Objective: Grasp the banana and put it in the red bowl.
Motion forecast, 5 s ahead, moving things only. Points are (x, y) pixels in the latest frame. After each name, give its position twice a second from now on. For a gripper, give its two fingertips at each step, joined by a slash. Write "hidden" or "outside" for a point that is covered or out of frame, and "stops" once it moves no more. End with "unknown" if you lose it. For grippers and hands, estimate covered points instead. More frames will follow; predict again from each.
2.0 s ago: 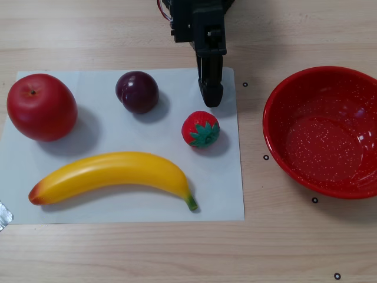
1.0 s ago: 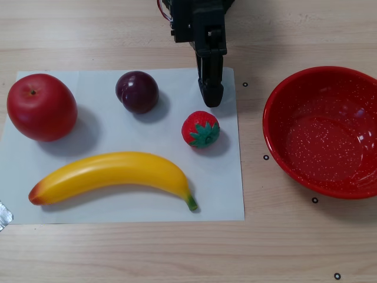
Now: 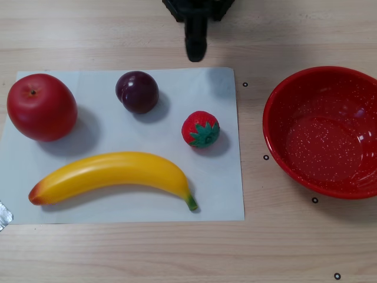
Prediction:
black robot gripper: (196, 60)/(196, 56) (166, 74)/(166, 67) (135, 88)/(137, 78) (118, 135)/(128, 92) (102, 187)/(119, 112) (105, 210)/(119, 135) (115, 217)/(126, 141) (117, 220)/(126, 144) (121, 221)/(127, 144) (119, 208)/(125, 151) (118, 200)/(124, 155)

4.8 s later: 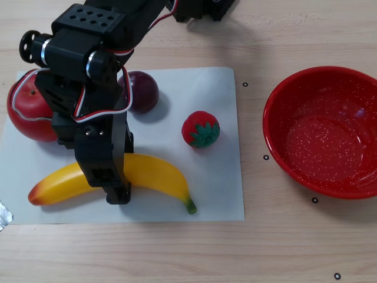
yellow banana: (112, 176) (111, 172) (112, 138) (134, 92) (205, 70) (284, 72) (338, 87) (332, 126) (333, 134) (335, 136) (336, 136)
black robot gripper: (118, 202)/(124, 156) (117, 197)/(124, 152) (118, 163)/(126, 120) (143, 118)/(147, 79) (220, 96)/(206, 61) (305, 94)/(271, 63) (366, 102)/(316, 75) (375, 115)/(316, 96) (335, 101)/(291, 88) (282, 80)/(261, 73) (245, 73)/(239, 69)

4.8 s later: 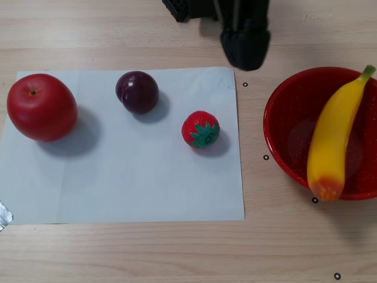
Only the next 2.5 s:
black robot gripper: (250, 68)/(243, 64) (238, 82)/(232, 78) (226, 96)/(222, 92) (214, 110)/(212, 106) (213, 104)/(211, 100) (213, 104)/(211, 100)

